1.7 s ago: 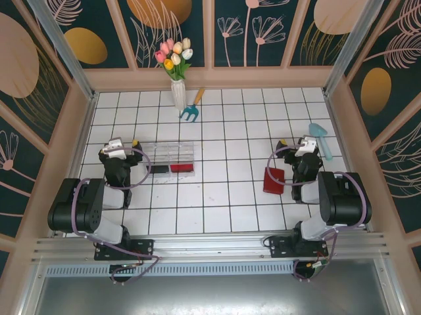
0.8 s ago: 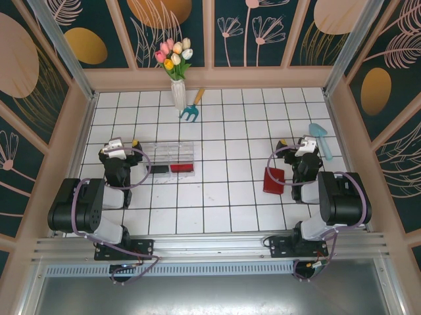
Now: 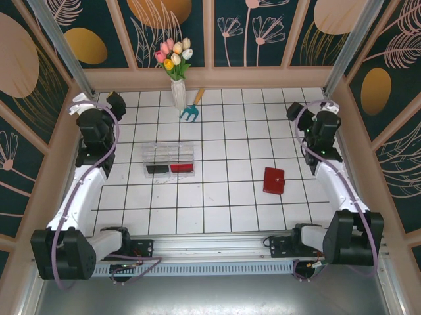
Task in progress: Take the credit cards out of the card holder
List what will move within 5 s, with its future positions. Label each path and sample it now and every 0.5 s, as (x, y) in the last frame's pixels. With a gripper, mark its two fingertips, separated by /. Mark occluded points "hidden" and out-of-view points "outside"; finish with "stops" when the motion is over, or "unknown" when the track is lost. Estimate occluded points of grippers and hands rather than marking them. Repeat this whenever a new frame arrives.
red card holder: (274, 180) (267, 179) (261, 179) (245, 174) (243, 173) (243, 172) (242, 171) (241, 170) (240, 170) (239, 170) (234, 168)
robot's left gripper: (90, 109)/(111, 95) (153, 130)/(168, 119) (185, 148)/(201, 141) (200, 171)/(212, 168) (229, 153)/(236, 153) (228, 165)/(235, 165) (227, 177)/(234, 176) (228, 170)/(233, 170) (227, 175)/(231, 174) (230, 174)/(230, 174) (224, 173)/(231, 172)
robot's right gripper: (296, 105)/(315, 117) (271, 153)/(290, 165) (251, 171)/(271, 181) (235, 172)/(255, 179) (252, 174)/(263, 182) (253, 169)/(260, 176) (244, 153)/(254, 158) (242, 165)/(249, 166) (240, 168)/(249, 170) (245, 167)/(245, 167) (245, 158)/(245, 158)

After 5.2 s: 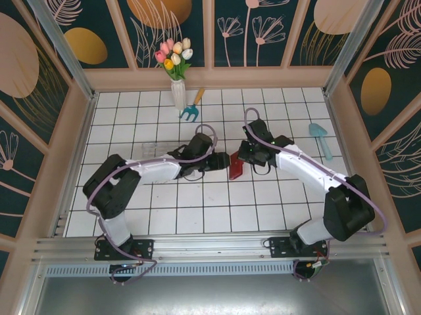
red card holder: (233, 167) (231, 166) (238, 167) (237, 167) (238, 167) (241, 169) stops
robot's left gripper: (218, 163)/(228, 162) (214, 158)/(225, 157) (217, 162)/(224, 161) (224, 160)/(229, 159) (246, 170)/(246, 170) (242, 169)/(245, 169) (226, 162)/(235, 160) (231, 166)/(238, 164) (240, 168)/(247, 167) (228, 163)/(236, 162) (228, 166)/(236, 165)
robot's right gripper: (244, 156)/(244, 156) (245, 152)/(246, 152) (268, 167)/(271, 168) (258, 149)/(267, 153) (255, 150)/(259, 152) (253, 162)/(254, 163) (254, 165)/(256, 166) (255, 166)/(256, 166) (255, 166)/(256, 166) (257, 165)/(259, 166) (258, 167)/(260, 167)

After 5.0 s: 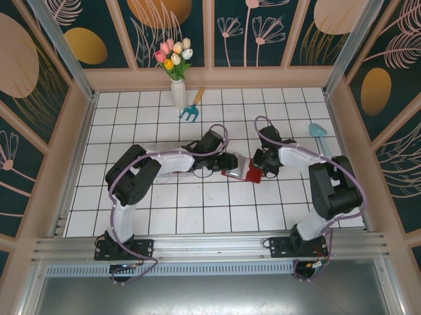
robot's left gripper: (228, 166)/(236, 165) (232, 168)/(240, 167) (243, 170)/(251, 169) (255, 171)/(262, 171) (251, 176)/(258, 176) (244, 165)/(251, 165) (231, 161)/(235, 161) (229, 166)/(233, 165) stops
robot's right gripper: (258, 166)/(260, 167) (258, 168)/(260, 169) (258, 167)/(260, 168) (271, 155)/(273, 157) (263, 157)/(264, 157) (260, 165)/(260, 165) (254, 164)/(255, 165) (246, 160)/(248, 162) (243, 168)/(245, 169) stops

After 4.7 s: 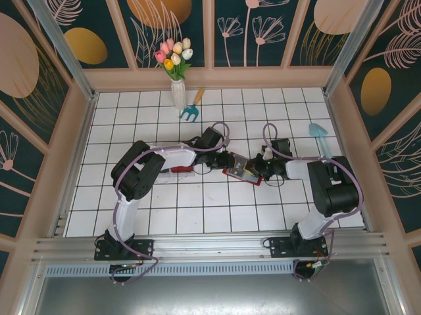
black credit card: (238, 165) (239, 166) (240, 166) (242, 165) (247, 161) (252, 158) (247, 141) (235, 123) (226, 121) (225, 122) (223, 123)
robot's left gripper: (230, 165)/(234, 165) (230, 165)/(233, 165) (230, 165)/(233, 165) (230, 165)/(233, 165) (231, 164)/(233, 164) (227, 160)/(235, 159) (217, 124)/(224, 122) (218, 123)/(221, 122) stops
robot's right gripper: (244, 168)/(245, 169) (249, 170)/(249, 170) (247, 169)/(249, 171) (246, 169)/(247, 169) (254, 168)/(254, 168) (261, 164)/(261, 164) (252, 137)/(253, 137) (240, 124)/(240, 124) (233, 122)/(233, 122) (233, 123)/(233, 123) (230, 124)/(230, 124)

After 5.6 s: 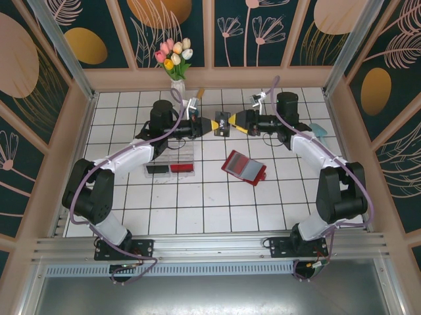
black credit card: (222, 124) hidden hidden hidden hidden hidden hidden hidden hidden (158, 169) (158, 169)
robot's left gripper: (217, 126)/(217, 125) (185, 131)/(185, 131) (156, 156)/(156, 155) (151, 175)/(152, 174) (154, 171)/(154, 170) (156, 169)/(156, 168) (156, 170)/(157, 169) (159, 169)/(159, 169) (159, 171)/(159, 165) (159, 158)/(161, 151) (186, 134)/(190, 131)
robot's right gripper: (229, 121)/(233, 125) (232, 116)/(243, 123) (228, 117)/(245, 122) (231, 114)/(249, 118) (232, 116)/(250, 121) (232, 119)/(250, 124) (232, 120)/(250, 125) (232, 119)/(250, 125) (232, 120)/(250, 125) (232, 121)/(250, 127) (246, 149)/(252, 153)

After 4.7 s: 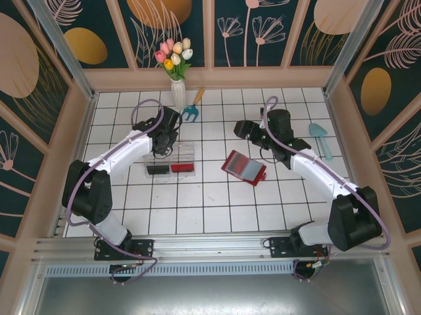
robot's left gripper: (165, 145)/(168, 141) (210, 138)/(215, 136) (229, 158)/(234, 157) (230, 161)/(236, 161) (233, 162)/(238, 161) (235, 162)/(238, 161) (236, 165)/(238, 164) (235, 165)/(237, 164) (235, 164)/(240, 163) (243, 159)/(247, 159) (252, 161)/(256, 160)
robot's right gripper: (236, 127)/(250, 133) (250, 157)/(253, 158) (252, 170)/(253, 171) (252, 166)/(253, 167) (252, 166)/(253, 167) (252, 165)/(255, 166) (251, 164)/(252, 165) (249, 167)/(251, 169) (249, 168)/(251, 169) (250, 167)/(251, 169) (260, 159)/(262, 161)

